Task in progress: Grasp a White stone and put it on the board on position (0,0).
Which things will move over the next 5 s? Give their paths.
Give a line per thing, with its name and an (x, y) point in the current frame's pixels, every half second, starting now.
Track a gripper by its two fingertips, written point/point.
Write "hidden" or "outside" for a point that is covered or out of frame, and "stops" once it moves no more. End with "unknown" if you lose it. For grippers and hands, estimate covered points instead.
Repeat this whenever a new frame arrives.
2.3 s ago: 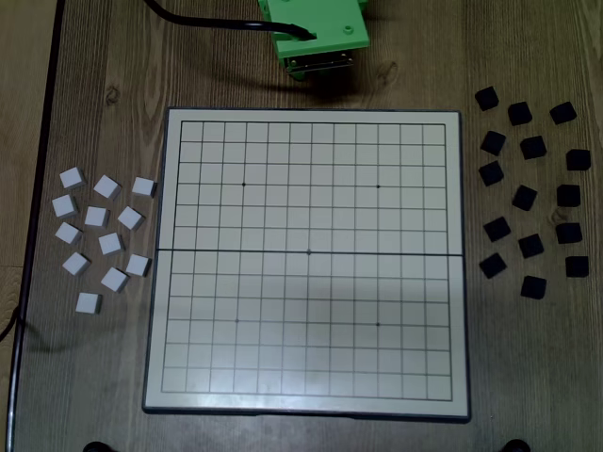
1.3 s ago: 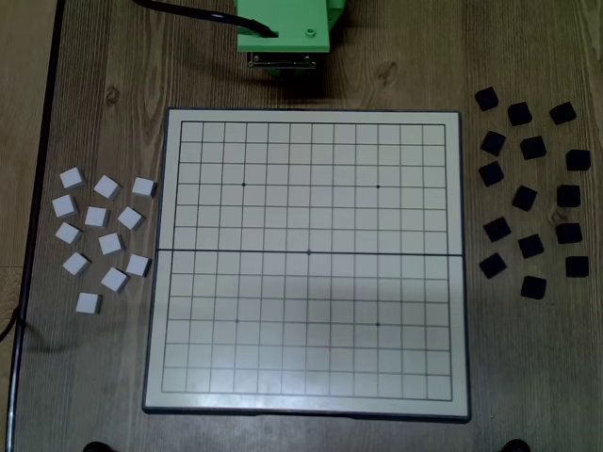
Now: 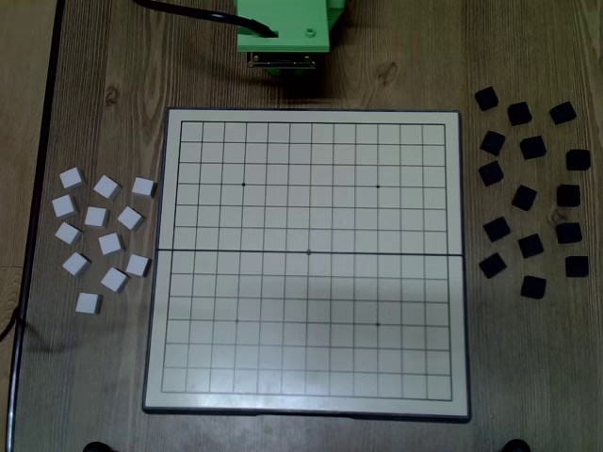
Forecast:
gripper: (287, 34)/(289, 34) (286, 29)/(287, 29) (237, 18)/(238, 18) (177, 6)/(179, 7) (118, 8)/(119, 8) (51, 53)/(51, 53) (35, 122)/(35, 122) (48, 142)/(62, 137) (65, 158)/(79, 153) (68, 173)/(82, 169) (70, 179)/(85, 174)

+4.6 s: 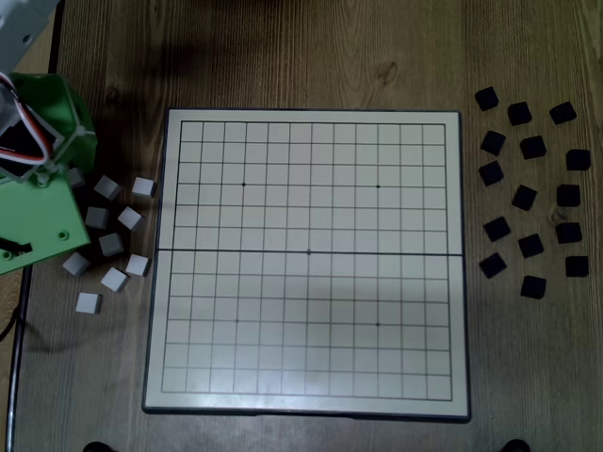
white square stone: (73, 178) (73, 178) (72, 177) (70, 177) (71, 173) (80, 155) (122, 122) hidden hidden hidden hidden
gripper: (69, 173)/(84, 169) (68, 181)/(83, 177) (65, 180)/(81, 175) (73, 179)/(88, 175) (70, 179)/(73, 178) (81, 149)/(84, 149) (119, 85)/(123, 85) (198, 83)/(202, 84) (279, 106)/(284, 106) (288, 126)/(292, 126) (294, 166)/(298, 166)

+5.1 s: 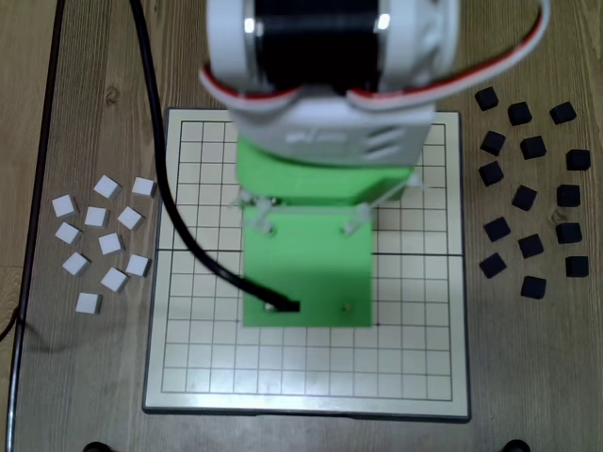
gripper: (301, 175)/(305, 175) (301, 212)/(305, 212) (301, 228)/(305, 228) (302, 232)/(306, 232) (294, 239)/(297, 239) (294, 239)/(298, 239) (295, 239)/(298, 239) (295, 241)/(299, 241) (297, 240)/(310, 240) (297, 236)/(308, 236) (294, 215)/(306, 215)

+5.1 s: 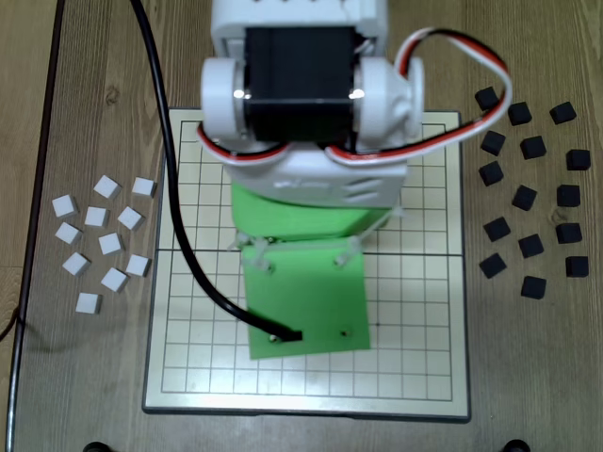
gripper: (294, 215)/(306, 215) (294, 212)/(307, 212) (304, 101)/(312, 101) (302, 22)/(303, 22) (301, 33)/(302, 33) (301, 33)/(302, 33) (301, 31)/(302, 31) (300, 35)/(301, 35) stops

